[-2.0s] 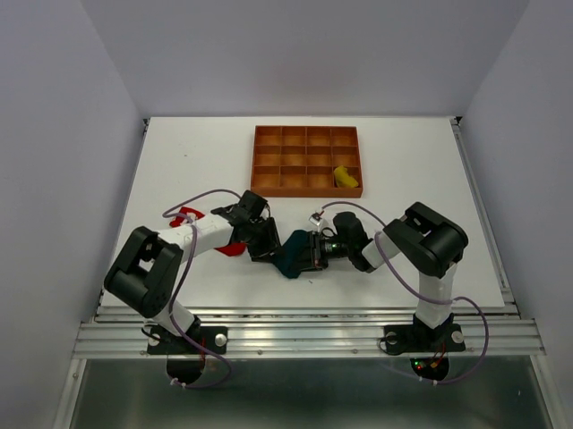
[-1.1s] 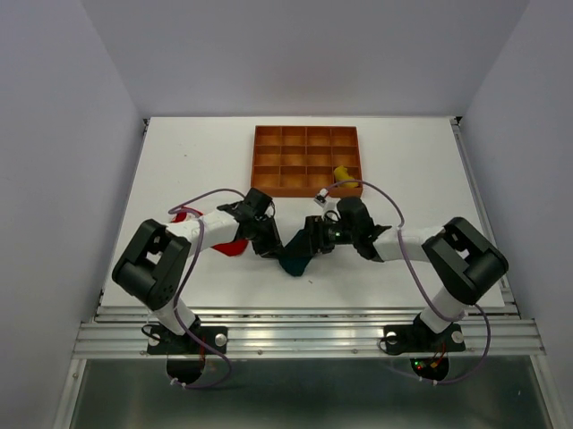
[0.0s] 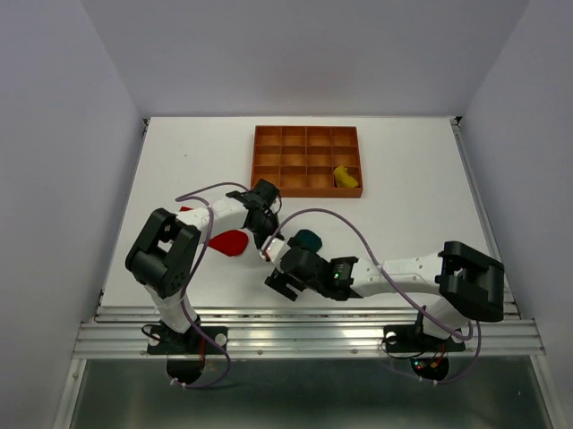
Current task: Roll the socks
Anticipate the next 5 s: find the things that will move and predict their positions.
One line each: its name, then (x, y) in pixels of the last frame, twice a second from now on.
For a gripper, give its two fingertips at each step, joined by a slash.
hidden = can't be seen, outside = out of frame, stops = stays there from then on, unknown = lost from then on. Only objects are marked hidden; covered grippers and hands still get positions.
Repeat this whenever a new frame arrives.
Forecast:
robot's left gripper: (282, 256)/(285, 255) (282, 256)/(285, 255) (282, 256)/(285, 255) (281, 255)/(284, 254) (260, 237)/(273, 231) (255, 239)/(268, 234) (260, 250)/(273, 245) (270, 252)/(282, 247) (274, 256)/(285, 252) (278, 253)/(284, 250) (279, 250)/(285, 248)
robot's right gripper: (281, 282)/(295, 258) (284, 283)/(294, 262) (290, 276)/(295, 264) (290, 272)/(292, 268) (286, 267)/(289, 264) (284, 263)/(286, 262) (286, 263)/(287, 263) (287, 262)/(289, 262) (288, 262)/(289, 263) (285, 260)/(293, 262) (278, 257)/(295, 245)

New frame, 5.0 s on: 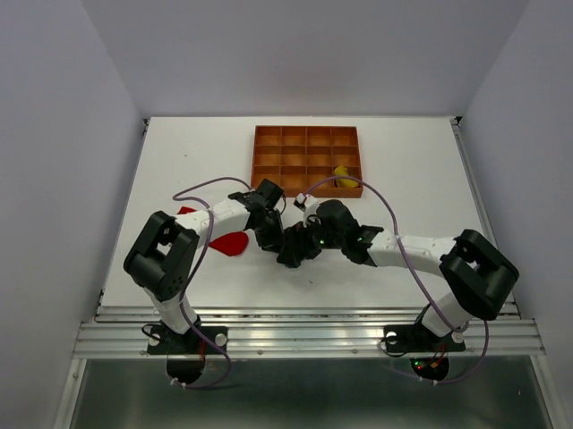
robot's left gripper: (279, 250)/(285, 248) (279, 250)/(285, 249) (279, 250)/(285, 249) (279, 250)/(285, 249) (279, 250)/(285, 249) (264, 231)/(274, 227) (257, 237)/(270, 232) (266, 245)/(278, 241) (270, 248)/(283, 243) (277, 245)/(288, 241) (285, 239)/(292, 237)
robot's right gripper: (277, 259)/(294, 246) (278, 270)/(298, 248) (276, 268)/(293, 247) (279, 267)/(291, 251) (286, 259)/(289, 255) (286, 258)/(289, 255) (285, 256)/(288, 254) (286, 256)/(288, 256) (291, 254)/(293, 255) (294, 252)/(297, 254) (292, 246)/(302, 250)

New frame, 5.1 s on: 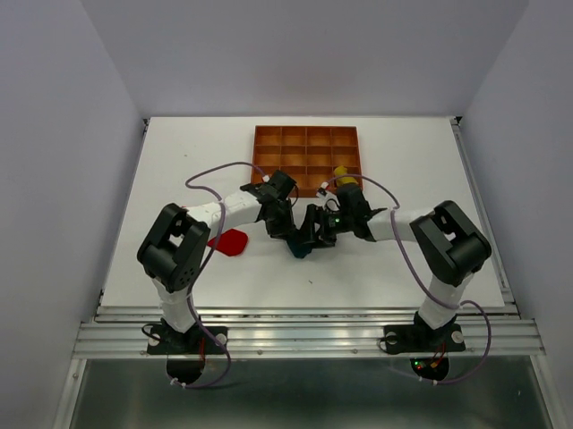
dark teal sock: (299, 244) (295, 243) (295, 244) hidden hidden (296, 243) (296, 243) hidden (308, 227) hidden hidden
robot's left gripper: (287, 238)/(293, 236) (285, 236)/(290, 236) (286, 237)/(290, 237) (286, 238)/(291, 237) (286, 238)/(290, 238) (286, 238)/(291, 238) (284, 238)/(294, 238) (265, 210)/(275, 207) (259, 213)/(268, 210) (257, 208)/(267, 205) (251, 190)/(261, 186)
robot's right gripper: (292, 244)/(304, 247) (298, 251)/(318, 241) (285, 267)/(306, 246) (277, 261)/(296, 238) (283, 256)/(298, 238) (289, 250)/(295, 242) (291, 250)/(295, 246) (297, 246)/(301, 243) (305, 233)/(310, 231) (329, 201)/(334, 200) (345, 169)/(350, 166)

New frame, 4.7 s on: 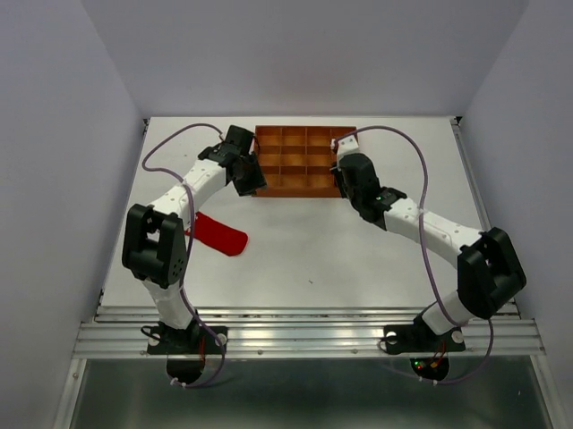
robot's left gripper: (256, 193)/(265, 189) (248, 190)/(257, 186) (246, 191)/(255, 187) (248, 192)/(256, 188) (250, 189)/(256, 186) (244, 179)/(252, 176) (248, 171)/(256, 168) (252, 174)/(256, 173) stops
robot's right gripper: (344, 178)/(349, 176) (340, 169)/(344, 165) (325, 172)/(329, 169) (319, 176)/(323, 173) (316, 179)/(319, 176) (316, 181)/(319, 177) (317, 182)/(320, 178) (316, 183)/(319, 180) (317, 182)/(320, 179) (317, 183)/(323, 178) (315, 186)/(330, 175)

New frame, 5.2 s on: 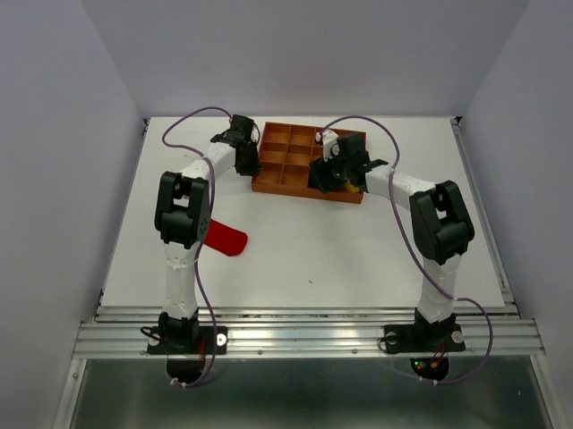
rolled yellow sock: (348, 182) (347, 181) (347, 181) hidden hidden hidden hidden hidden hidden (346, 173) (344, 172)
robot's right gripper: (315, 185)/(330, 175) (309, 176)/(324, 168) (311, 175)/(325, 169) (309, 176)/(320, 170) (312, 176)/(315, 174) (312, 177)/(315, 176) (311, 177)/(313, 176) (310, 176)/(313, 174) (308, 178)/(321, 172) (309, 166)/(335, 157) (315, 167)/(342, 160)

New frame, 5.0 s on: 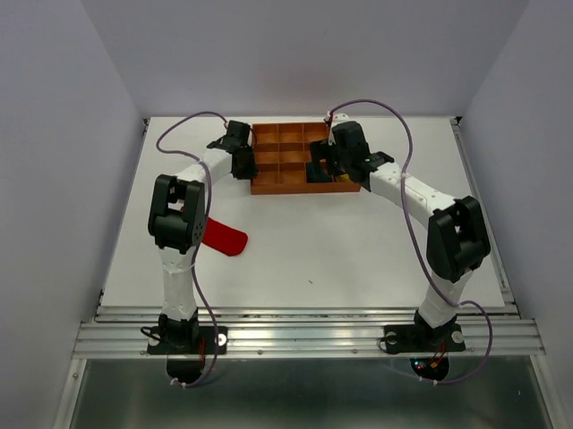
red sock with white motif: (210, 231) (210, 231) (210, 231) (210, 231) (210, 231) (217, 234) (245, 232) (261, 231) (266, 230) (275, 231) (276, 233)
robot's left gripper: (251, 177)/(254, 176) (252, 173)/(255, 173) (244, 165)/(263, 163) (202, 165)/(229, 149) (173, 238)/(197, 216) (172, 226)/(197, 204) (207, 215)/(229, 197) (228, 220)/(250, 204) (236, 217)/(257, 202) (242, 241)/(262, 224) (254, 252)/(272, 234)
robot's right gripper: (315, 167)/(343, 160) (321, 166)/(349, 160) (325, 168)/(353, 162) (277, 199)/(298, 184) (219, 259)/(234, 239) (218, 264)/(233, 246) (265, 258)/(282, 242) (273, 261)/(289, 243) (276, 257)/(294, 239) (287, 239)/(307, 225) (288, 236)/(297, 215)

